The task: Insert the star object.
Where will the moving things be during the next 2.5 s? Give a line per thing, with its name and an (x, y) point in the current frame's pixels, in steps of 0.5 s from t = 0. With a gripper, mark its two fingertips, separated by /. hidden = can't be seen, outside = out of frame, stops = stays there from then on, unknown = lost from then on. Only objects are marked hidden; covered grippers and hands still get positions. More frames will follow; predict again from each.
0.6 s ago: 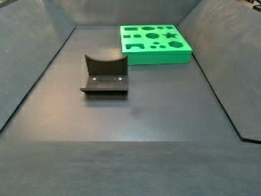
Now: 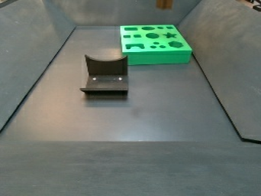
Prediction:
brown star peg: (165, 1) (166, 7) (172, 18) (171, 25) (170, 30) (170, 33)
robot gripper: outside outside (164, 15)/(181, 16) (163, 22)/(180, 22) (162, 27)/(178, 28) (162, 30)/(178, 30)

